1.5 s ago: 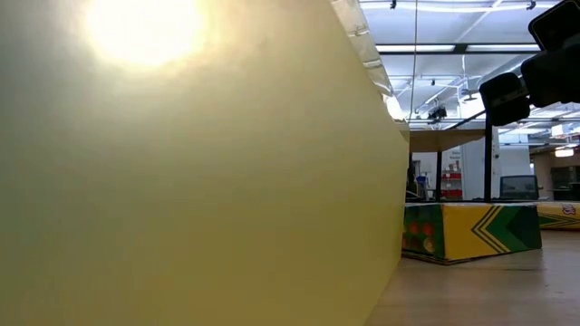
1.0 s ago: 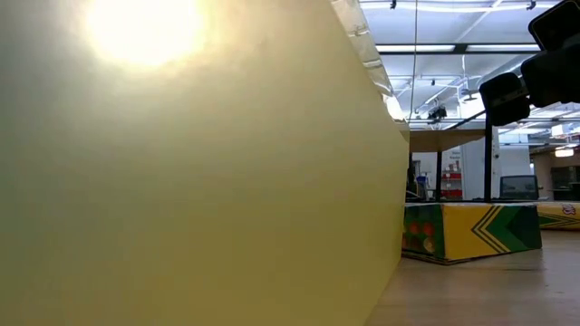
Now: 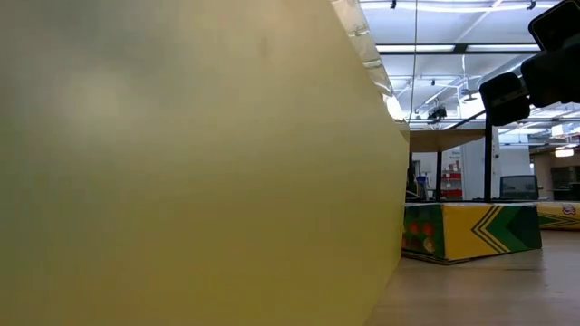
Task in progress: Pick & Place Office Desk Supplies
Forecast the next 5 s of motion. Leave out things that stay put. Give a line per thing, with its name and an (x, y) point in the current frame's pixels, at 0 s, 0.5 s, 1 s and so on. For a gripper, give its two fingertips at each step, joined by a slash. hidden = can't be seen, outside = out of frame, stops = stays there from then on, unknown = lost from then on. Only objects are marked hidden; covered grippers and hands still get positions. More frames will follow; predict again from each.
robot's left gripper: (226, 103)/(226, 98) (230, 123)/(229, 121) (237, 179)/(236, 180) (242, 204)/(240, 208) (241, 214)/(239, 218) (239, 217)/(239, 218) (238, 197)/(238, 197) (228, 151)/(228, 151) (192, 134)/(192, 134) (192, 139)/(191, 138) (205, 146)/(195, 147)

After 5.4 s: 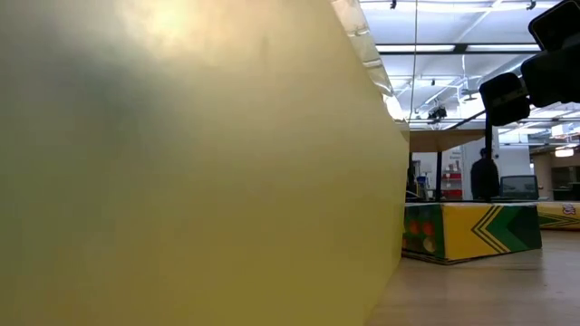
robot's left gripper: (218, 154)/(202, 157) (242, 205)/(226, 214) (240, 215)/(227, 221) (231, 221)/(222, 225) (225, 224)/(224, 224) (221, 213)/(221, 213) (196, 164)/(196, 164) (161, 118)/(161, 118) (115, 96)/(115, 96) outside outside

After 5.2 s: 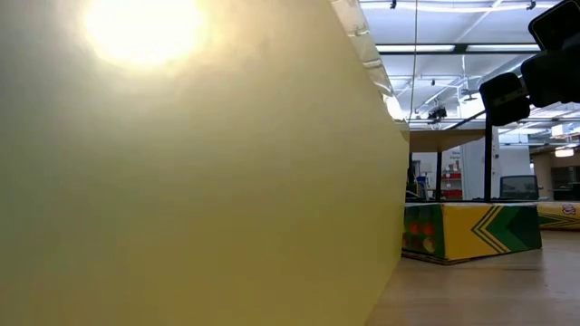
robot's left gripper: outside outside outside outside outside outside (122, 110)/(122, 100) (177, 103)/(167, 98) (194, 134)/(182, 133) (199, 141)/(192, 143) (212, 122)/(204, 124)

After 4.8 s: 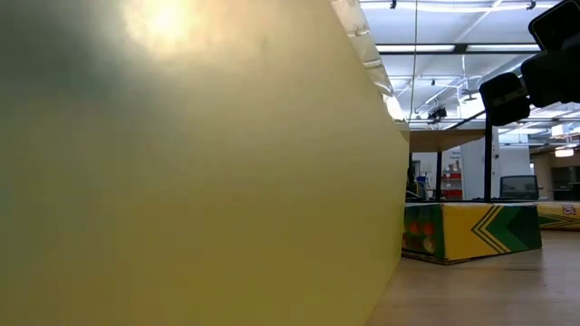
robot's left gripper: (211, 121)/(204, 122) (227, 152)/(219, 155) (258, 189)/(251, 194) (260, 210)/(254, 214) (262, 216)/(257, 219) (258, 219)/(258, 219) (253, 191)/(253, 191) (231, 147)/(231, 147) (163, 139)/(164, 139) (77, 91)/(77, 91) outside

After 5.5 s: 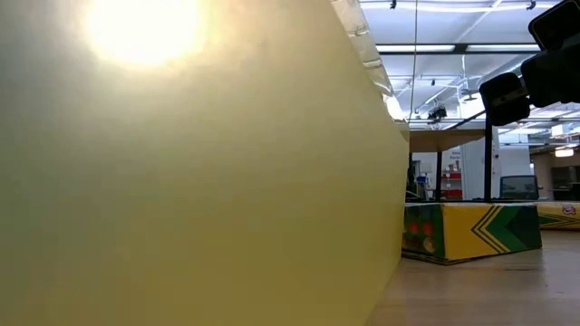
robot's left gripper: outside outside outside outside outside outside outside (34, 132)/(27, 123) (131, 107)/(118, 101) (211, 38)/(201, 32) outside

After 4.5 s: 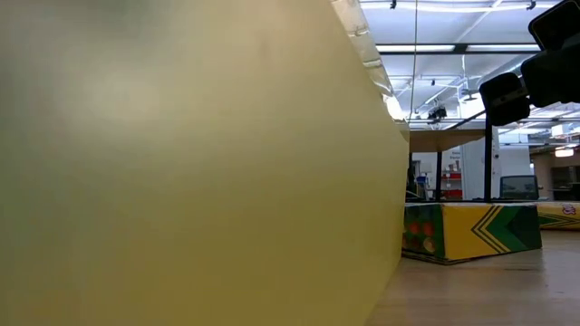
robot's left gripper: (211, 38)/(201, 32) outside outside outside (88, 4)/outside (86, 11)/outside (84, 41)/(56, 31) (81, 57)/(52, 49) stops
robot's right gripper: (531, 68)/(531, 68) (531, 68)/(531, 68) (531, 68)/(531, 68) (531, 68)/(531, 68) (531, 68)/(531, 68) (531, 68)/(531, 68) (531, 68)/(531, 68) (531, 68)/(531, 68) (531, 68)/(531, 68) (531, 68)/(531, 68) (528, 18)/(527, 18)

